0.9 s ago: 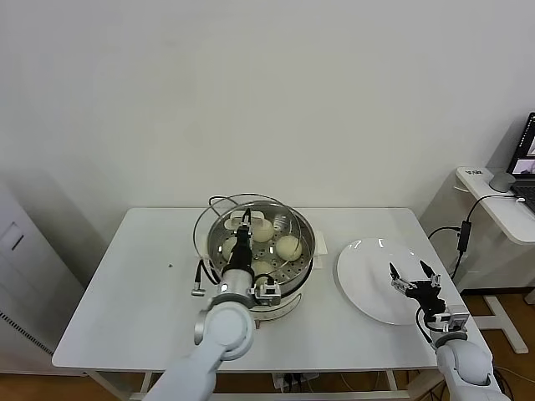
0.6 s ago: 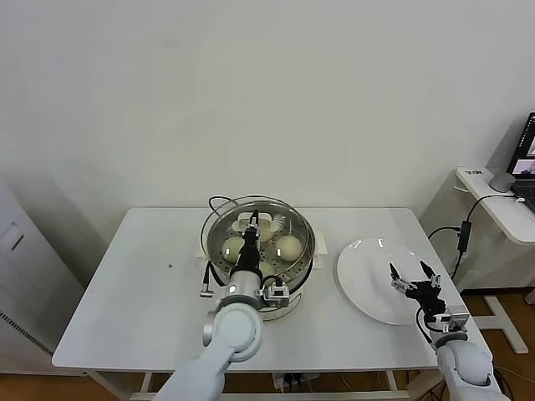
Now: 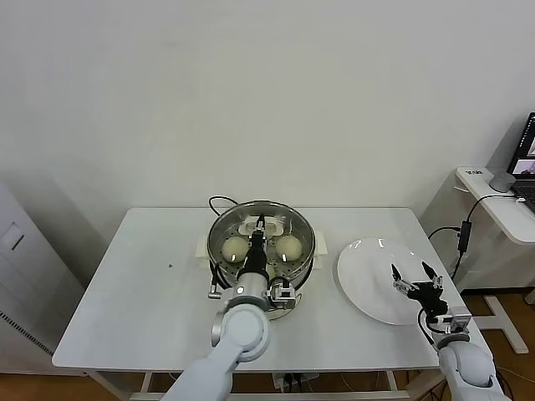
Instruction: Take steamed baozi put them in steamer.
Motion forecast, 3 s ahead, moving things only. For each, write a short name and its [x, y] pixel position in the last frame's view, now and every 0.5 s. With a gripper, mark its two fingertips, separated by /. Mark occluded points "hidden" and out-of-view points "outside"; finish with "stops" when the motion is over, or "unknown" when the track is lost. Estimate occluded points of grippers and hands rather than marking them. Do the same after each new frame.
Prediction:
robot's left gripper: [272, 202]/[272, 204] [272, 204]/[272, 206] [267, 207]/[268, 213] [263, 201]/[275, 226] [173, 179]/[210, 195] [142, 222]/[174, 227] [134, 242]/[165, 242]

